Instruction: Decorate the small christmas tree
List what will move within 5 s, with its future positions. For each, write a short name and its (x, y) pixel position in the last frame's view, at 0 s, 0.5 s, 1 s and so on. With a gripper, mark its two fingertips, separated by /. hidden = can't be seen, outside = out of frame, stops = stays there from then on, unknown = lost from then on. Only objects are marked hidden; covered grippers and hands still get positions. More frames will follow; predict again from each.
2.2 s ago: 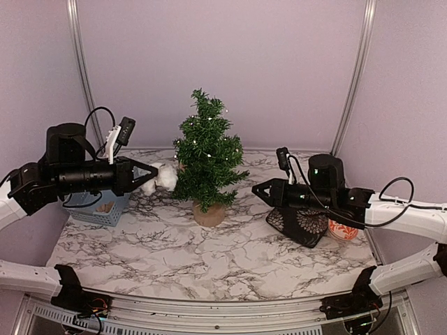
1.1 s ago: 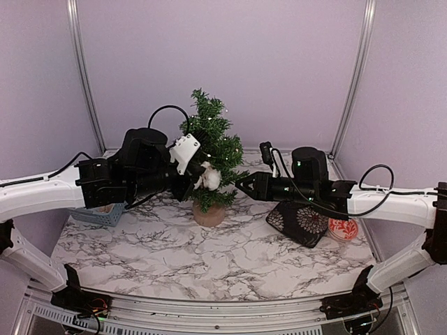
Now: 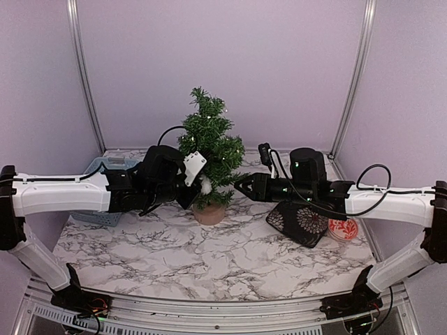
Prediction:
white cotton ornament: (201, 184) (199, 183) (199, 183) (199, 183) (198, 183) (190, 182) (176, 176) (170, 171) stops
beige burlap bow: hidden (105, 209) hidden (105, 209) (105, 209) (105, 209) (105, 209) (105, 209) (105, 208) (104, 195) (106, 178)
robot's left gripper: (199, 180)/(202, 183) (181, 162)/(194, 172) (152, 165)/(168, 172) (114, 171)/(129, 167) (95, 180)/(109, 173) (84, 188)/(96, 179) (84, 198)/(96, 189) (90, 205)/(99, 199) (101, 205)/(103, 204) (98, 183)/(98, 183) (99, 155)/(99, 155)
robot's right gripper: (235, 186)/(242, 186) (235, 186)/(243, 186) (246, 194)/(253, 197) (236, 207)/(241, 210) (224, 200)/(229, 204) (218, 207)/(222, 210) (211, 215)/(215, 218) (211, 214)/(215, 218) (218, 206)/(223, 211) (228, 211)/(233, 215) (239, 214)/(246, 216)

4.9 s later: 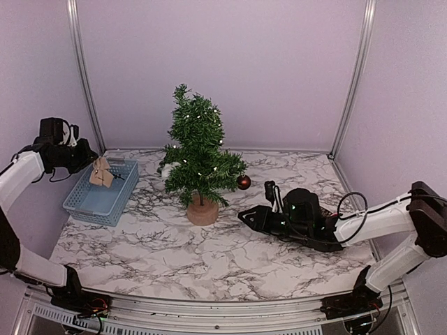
beige burlap bow: (101, 172) (122, 203) (125, 229) (138, 234) hidden (151, 229) (182, 221) (212, 213) (220, 216) stops
robot's left gripper: (97, 156)/(97, 156) (118, 191)/(118, 191) (114, 214)/(114, 214) (135, 220)/(135, 220) (139, 222)/(139, 222) (138, 223)/(147, 207) (137, 214)/(154, 186) (144, 190)/(157, 175) (178, 210)/(187, 226) (206, 213)/(213, 226) (215, 217)/(215, 217)
robot's right gripper: (239, 216)/(245, 219) (224, 222)/(233, 215) (166, 234)/(177, 213) (147, 244)/(153, 221) (138, 242)/(141, 225) (153, 233)/(154, 232) (201, 210)/(201, 210) (228, 197)/(228, 196) (226, 207)/(226, 206) (229, 209)/(229, 208) (231, 210)/(229, 202)

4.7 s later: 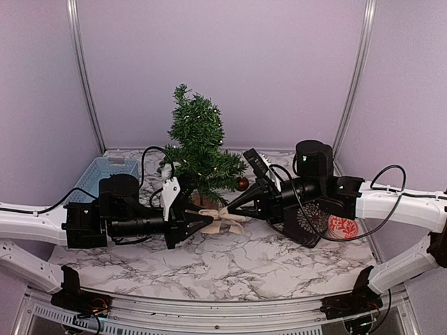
beige burlap bow: (222, 220) (222, 215) (224, 214) (225, 195) (221, 193) (218, 191) (216, 188) stops
robot's left gripper: (210, 214)/(212, 220) (212, 213)/(212, 213) (213, 214)/(213, 214) (214, 196)/(214, 196) (207, 194)/(207, 194) (206, 190)/(206, 190) (196, 185)/(209, 191) (180, 179)/(199, 186) (156, 180)/(175, 184) (103, 155)/(118, 148) (102, 179)/(109, 173)
robot's right gripper: (229, 209)/(229, 209) (233, 215)/(232, 205) (235, 207)/(235, 207) (233, 188)/(234, 188) (228, 185)/(228, 185) (225, 180)/(225, 180) (223, 181)/(227, 178) (224, 174)/(236, 168) (239, 181)/(253, 173) (262, 172)/(277, 164) (262, 171)/(278, 163)

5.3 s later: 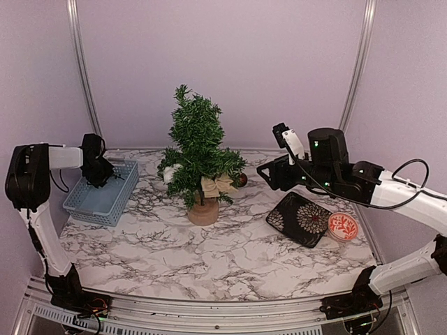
red berry sprig: (117, 177) (117, 177) (117, 175) (117, 174) (117, 175) (117, 174) (117, 176) (119, 179) (118, 180) (114, 182) (115, 190)
robot's left gripper: (106, 182)/(110, 176) (108, 178)/(111, 172) (111, 174)/(113, 170) (111, 174)/(113, 170) (112, 174)/(113, 171) (113, 173)/(114, 171) (115, 178)/(116, 177) (110, 175)/(115, 170) (112, 177)/(117, 173) (110, 181)/(113, 180) (118, 192)/(121, 192)
robot's right gripper: (258, 170)/(275, 162) (253, 166)/(270, 159) (250, 166)/(267, 159) (250, 166)/(267, 159) (251, 164)/(268, 158) (251, 166)/(268, 160) (253, 169)/(270, 163) stops

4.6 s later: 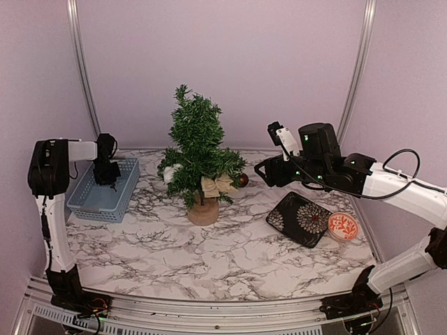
red berry sprig: (112, 186) (116, 192) (118, 196) (117, 194) (121, 139) (147, 97) (185, 83) (201, 92) (203, 96) hidden hidden
robot's left gripper: (110, 183)/(112, 182) (116, 193)/(121, 193) (117, 188)/(122, 187) (118, 193)/(118, 193) (112, 141)/(113, 141) (139, 79)/(139, 79) (195, 73)/(195, 73) (205, 76)/(205, 76) (208, 84)/(208, 84) (206, 100)/(207, 102) (195, 93)/(211, 104)
robot's right gripper: (256, 169)/(273, 162) (255, 168)/(272, 162) (256, 169)/(273, 163) (256, 169)/(273, 163) (258, 168)/(275, 162) (263, 165)/(280, 158) (263, 167)/(279, 160) (269, 170)/(285, 163) (270, 172)/(286, 166) stops

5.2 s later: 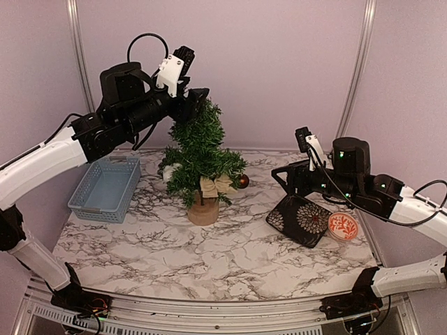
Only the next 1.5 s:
robot's left gripper: (190, 81)/(208, 92) (166, 66)/(188, 74) (104, 111)/(127, 107) (121, 171)/(146, 166)
robot's right gripper: (273, 172)/(289, 167) (270, 172)/(288, 165) (272, 161)/(294, 154) (278, 172)/(300, 173)

